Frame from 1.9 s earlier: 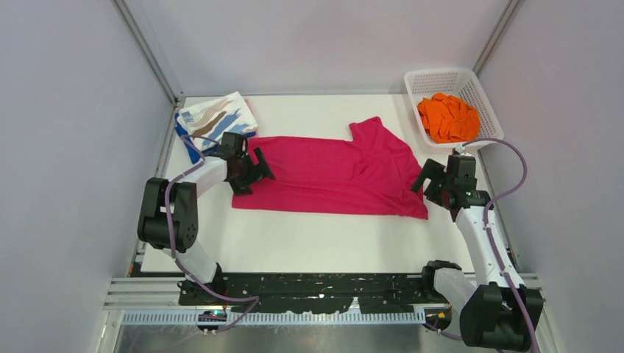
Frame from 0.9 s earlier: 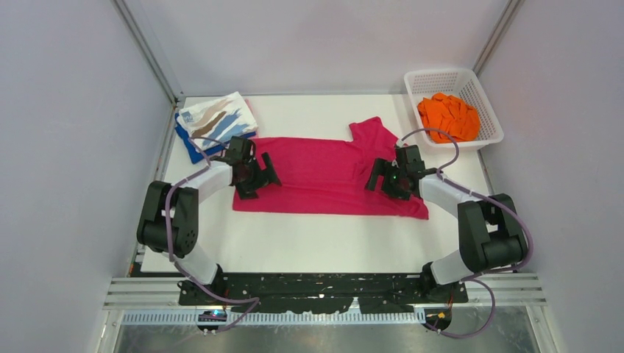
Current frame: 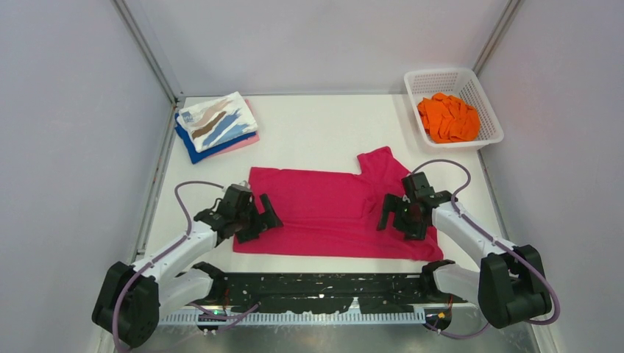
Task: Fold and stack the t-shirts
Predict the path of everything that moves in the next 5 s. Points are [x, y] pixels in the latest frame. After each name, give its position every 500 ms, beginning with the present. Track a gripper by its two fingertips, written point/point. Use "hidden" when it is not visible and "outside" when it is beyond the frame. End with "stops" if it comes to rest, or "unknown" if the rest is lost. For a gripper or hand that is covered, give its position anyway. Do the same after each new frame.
magenta t-shirt: [342, 212] [339, 216] [339, 216] [339, 216] [339, 216] [339, 216] [339, 216] [339, 216] [339, 217] [339, 219] [337, 224]
robot's left gripper: [258, 237]/[281, 226] [254, 246]/[278, 234] [237, 199]/[262, 185] [238, 184]/[259, 169] [248, 180]/[258, 173] [252, 178]/[253, 178] [250, 174]/[250, 174] [249, 176]/[250, 176] [249, 177]/[249, 177] [250, 185]/[250, 185] [247, 201]/[247, 201]
robot's right gripper: [378, 229]/[404, 237] [379, 227]/[404, 235] [373, 181]/[397, 187] [362, 172]/[385, 178] [364, 170]/[387, 177] [371, 168]/[394, 174] [364, 140]/[386, 145] [365, 147]/[384, 150] [377, 154]/[380, 154] [381, 161]/[383, 161] [390, 185]/[392, 185]

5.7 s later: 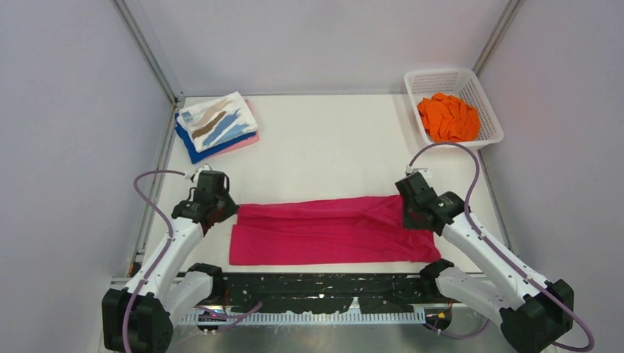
magenta t-shirt: [335, 231] [335, 231] [335, 231] [335, 231] [335, 230] [335, 230] [332, 224] [326, 205] [325, 189] stops
robot's left gripper: [233, 208]/[234, 208] [217, 224]/[241, 207] [245, 216]/[267, 202] [247, 218]/[269, 204] [242, 218]/[265, 203] [245, 215]/[268, 202] [262, 218]/[286, 208] [265, 222]/[288, 211] [287, 233]/[310, 222] [301, 235]/[327, 227] [257, 242]/[283, 233]
robot's right gripper: [407, 223]/[413, 223] [388, 225]/[418, 226] [359, 210]/[385, 209] [360, 221]/[386, 219] [341, 250]/[361, 242] [358, 231]/[383, 230] [371, 221]/[392, 234] [358, 162]/[376, 174] [334, 130]/[354, 135] [324, 127]/[345, 127] [338, 147]/[364, 143]

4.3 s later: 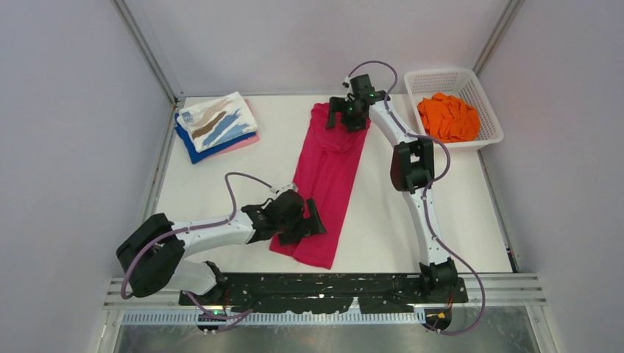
magenta t-shirt: [325, 186] [325, 186] [325, 186] [326, 186] [323, 190] [320, 193] [321, 196] [323, 179] [324, 169] stops
robot's left gripper: [300, 238]/[325, 230] [272, 233]/[299, 225] [267, 243]/[281, 239] [278, 242]/[279, 241] [272, 247]/[273, 247] [269, 250]/[270, 250] [273, 248]/[273, 248] [290, 200]/[290, 200] [298, 169]/[299, 169] [303, 164]/[303, 164] [280, 152]/[305, 146]
robot's right gripper: [325, 129]/[346, 131] [338, 123]/[363, 122] [330, 238]/[353, 226] [317, 270]/[331, 256] [320, 274]/[330, 263] [327, 273]/[328, 272] [326, 276]/[327, 276] [332, 227]/[333, 226] [342, 195]/[343, 195] [345, 185]/[347, 184] [344, 166]/[367, 166]

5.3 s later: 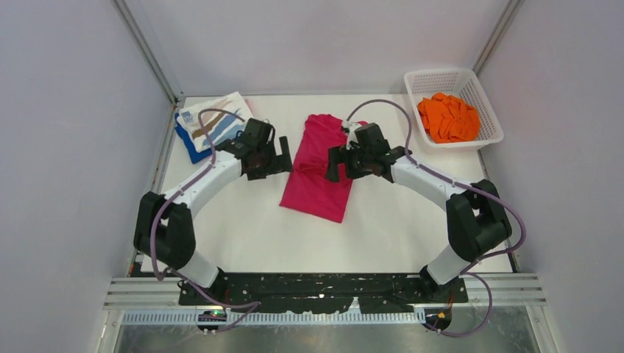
magenta t-shirt: [324, 168] [324, 168] [324, 168] [324, 168] [325, 168] [325, 168] [322, 176] [313, 201] [308, 215] [312, 211] [317, 202]
robot's left gripper: [266, 176]/[292, 169] [253, 200]/[279, 191] [262, 199]/[286, 190] [276, 207]/[288, 201] [287, 201]/[288, 201] [285, 202]/[286, 202] [284, 202]/[284, 202] [259, 215]/[259, 214] [251, 214]/[252, 214] [275, 184]/[275, 184] [300, 165]/[301, 164]
robot's right gripper: [326, 178]/[348, 173] [289, 183]/[308, 176] [303, 150]/[323, 145] [337, 181]/[360, 174] [332, 208]/[351, 194] [325, 220]/[331, 210] [332, 220]/[333, 219] [303, 249]/[303, 249] [298, 253]/[298, 253] [328, 219]/[328, 218] [346, 204]/[347, 204]

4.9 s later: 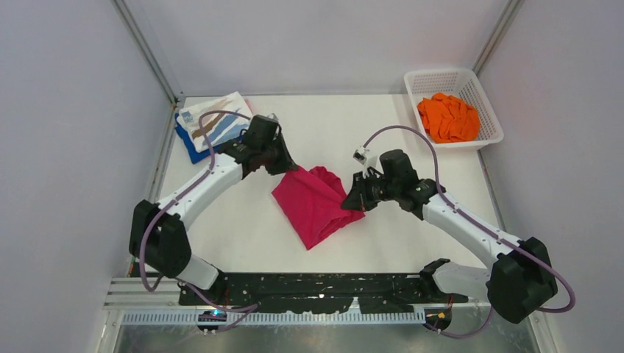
magenta t-shirt: [316, 204] [321, 201] [327, 200] [326, 200] [326, 206] [326, 219] [326, 220] [326, 220] [324, 213] [297, 174] [268, 135]
robot's left gripper: [295, 167]/[295, 167] [314, 157]/[316, 157] [308, 160]/[330, 156] [303, 179]/[325, 174] [295, 196]/[316, 189] [297, 231]/[320, 226] [279, 208]/[305, 207] [292, 210]/[308, 210] [305, 203]/[306, 203] [280, 159]/[281, 159] [251, 113]/[252, 113]
robot's right gripper: [342, 206]/[343, 206] [353, 202]/[354, 202] [357, 205]/[380, 205] [336, 188]/[355, 189] [317, 165]/[335, 170] [318, 164]/[337, 167] [351, 163]/[374, 163] [371, 178]/[397, 179] [383, 184]/[411, 185] [396, 183]/[425, 186] [396, 181]/[425, 186]

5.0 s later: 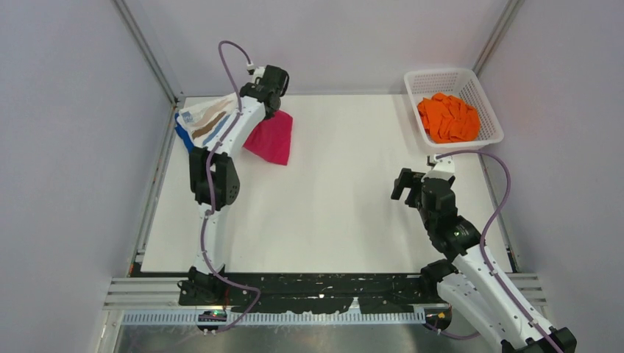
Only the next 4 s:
magenta t-shirt: [270, 137] [255, 122] [249, 107] [237, 96] [224, 109] [218, 117] stops
robot's left gripper: [254, 117]/[255, 117] [241, 105]/[242, 105] [239, 81]/[240, 81] [219, 79]/[220, 79] [199, 102]/[200, 101] [194, 114]/[196, 113] [172, 127]/[197, 116] [205, 115]/[232, 105] [253, 195]/[279, 191]

